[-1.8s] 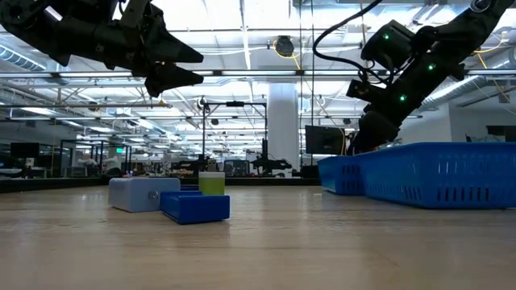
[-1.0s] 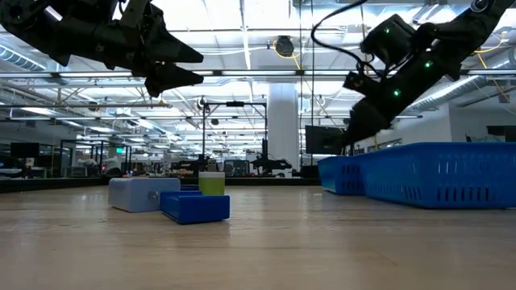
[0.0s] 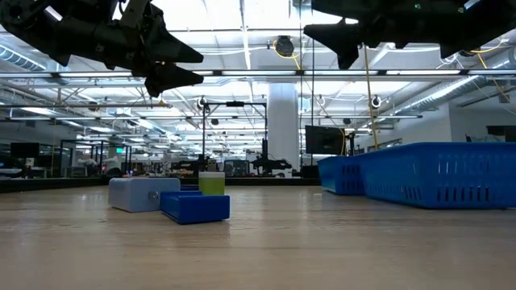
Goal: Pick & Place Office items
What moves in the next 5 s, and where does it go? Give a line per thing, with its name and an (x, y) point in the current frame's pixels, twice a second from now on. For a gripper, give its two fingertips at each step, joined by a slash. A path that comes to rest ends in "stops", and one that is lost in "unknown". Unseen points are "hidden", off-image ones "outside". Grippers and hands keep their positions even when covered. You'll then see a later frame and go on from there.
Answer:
dark blue flat box: (181, 191) (181, 191) (181, 191) (181, 191) (181, 191) (181, 191) (180, 186) (178, 181) (182, 134) (219, 78) (220, 77)
robot's left gripper: (204, 79)/(204, 59) (204, 79)/(204, 59) (204, 79)/(204, 57) (207, 67)/(207, 40) (186, 103)/(187, 78) (163, 160)/(170, 148) (177, 187)/(187, 181) (170, 206)/(178, 206) (191, 146)/(193, 144) (230, 83)/(231, 80) (231, 81)/(232, 78)
robot's right gripper: (315, 9)/(309, 30) (322, 22)/(315, 41) (325, 26)/(318, 44) (325, 26)/(318, 44) (324, 26)/(318, 44) (319, 35)/(316, 51) (319, 36)/(316, 51) (319, 35)/(316, 51) (317, 38)/(313, 54) (274, 45)/(274, 59) (245, 45)/(246, 61)

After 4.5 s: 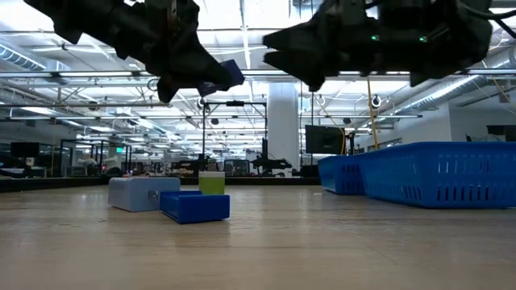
dark blue flat box: (219, 78) (220, 77) (221, 67) (221, 60) (220, 72) (231, 76) (308, 84) (399, 127) hidden hidden hidden
robot's left gripper: (230, 83)/(231, 80) (231, 81)/(232, 78) (233, 71)/(233, 67) (235, 64)/(235, 60) (235, 69)/(239, 44) (235, 73)/(239, 42) (233, 70)/(237, 41) (228, 90)/(234, 67) (227, 92)/(233, 70) (227, 92)/(233, 70) (224, 94)/(226, 67)
robot's right gripper: (274, 45)/(274, 59) (245, 45)/(246, 61) (245, 49)/(246, 65) (246, 58)/(246, 63) (246, 64)/(246, 68) (255, 64)/(254, 68) (317, 64)/(315, 68) (395, 98)/(392, 101) (412, 138)/(408, 142) (403, 72)/(395, 92) outside/(334, 14)

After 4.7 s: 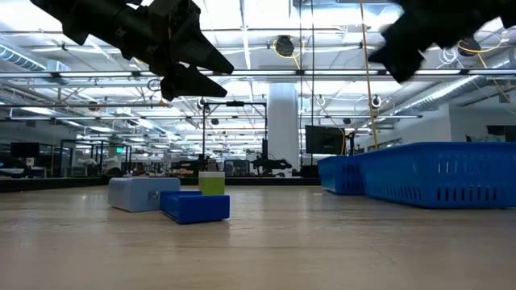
green container with white lid: (212, 186) (212, 186) (212, 186) (213, 185) (215, 185) (224, 179) (229, 186) (227, 185) (239, 187) stops
robot's left gripper: (227, 92)/(233, 70) (210, 105)/(208, 79) (200, 166)/(208, 158) (218, 178)/(226, 174) (218, 180)/(224, 177) (230, 168)/(235, 163) (236, 160)/(237, 159) (232, 167)/(235, 160) (229, 172)/(231, 164) (235, 162)/(233, 157) (242, 177)/(241, 174)
robot's right gripper: (378, 31)/(367, 53) (336, 13)/(333, 28) (335, 29)/(333, 42) (335, 29)/(333, 42) (335, 29)/(333, 42) (335, 29)/(333, 42) (335, 29)/(333, 43) (335, 31)/(333, 44) (333, 41)/(332, 53) stops

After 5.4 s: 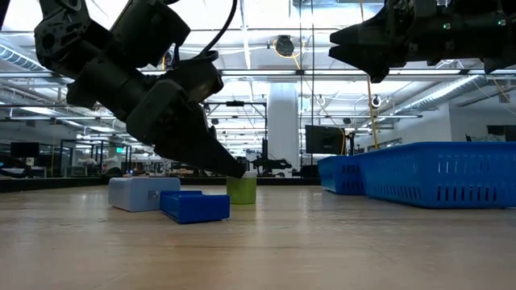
green container with white lid: (241, 188) (264, 187) (349, 186) (342, 187) (340, 187) (342, 187) (338, 128) (350, 102) hidden hidden hidden
blue plastic basket: (442, 175) (444, 175) (453, 175) stops
robot's left gripper: (245, 174)/(244, 172) (246, 172)/(245, 172) (267, 113)/(267, 113) (270, 109)/(271, 108) (269, 113)/(270, 111) (265, 122)/(266, 120) (265, 122)/(265, 121) (265, 122)/(265, 121) (265, 122)/(265, 121) (265, 122)/(265, 121) (243, 120)/(243, 118)
robot's right gripper: (333, 39)/(332, 51) (333, 39)/(332, 51) (330, 52)/(330, 63) (322, 80)/(321, 90) (341, 138)/(337, 142) (343, 164)/(343, 165) (335, 129)/(335, 134) (356, 88)/(361, 88) (367, 142)/(373, 142) (365, 150)/(375, 151) (343, 118)/(357, 130)

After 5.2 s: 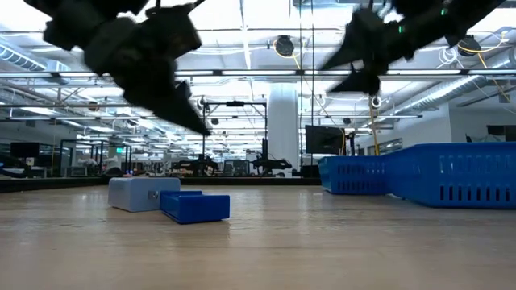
pale blue pencil sharpener: (144, 194) (144, 194) (179, 194) (206, 193) (210, 192) (205, 191) (191, 191) (172, 190) (162, 190) (155, 190) (165, 173)
small blue tray: (194, 207) (194, 207) (208, 210) (217, 212) stops
robot's left gripper: (212, 131)/(208, 127) (156, 167)/(121, 167) (169, 203)/(132, 210) (194, 188)/(181, 179) (215, 167)/(209, 167) (183, 183)/(177, 193) (188, 158)/(189, 157) (170, 183)/(177, 184) (165, 171)/(172, 171) (148, 178)/(162, 176) (148, 204)/(155, 211)
robot's right gripper: (325, 70)/(332, 89) (310, 34)/(311, 57) (302, 44)/(303, 66) stops

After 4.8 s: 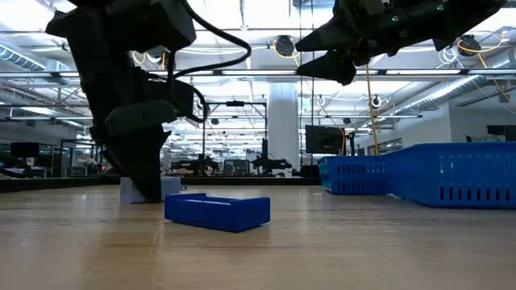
pale blue pencil sharpener: (151, 190) (188, 148) (227, 108) (241, 106) (248, 108) (254, 95) (260, 78) (268, 72) (310, 95) (354, 137) (364, 158)
robot's left gripper: (145, 199)/(157, 204) (166, 179)/(167, 187) (231, 104)/(235, 113) (242, 111)/(247, 114) (249, 121)/(256, 106) (266, 98)/(270, 72) (265, 97)/(268, 70) (259, 79)/(257, 30) (242, 76)/(241, 48) (239, 87)/(239, 58) (240, 85)/(240, 55)
robot's right gripper: (303, 48)/(305, 69) (300, 51)/(303, 75) (265, 85)/(273, 113) (260, 71)/(261, 92) (272, 91)/(264, 90) (270, 89)/(264, 83) (271, 85)/(266, 80) (273, 82)/(269, 82) (318, 78)/(319, 80) (369, 138)/(371, 138) (380, 153)/(380, 151)

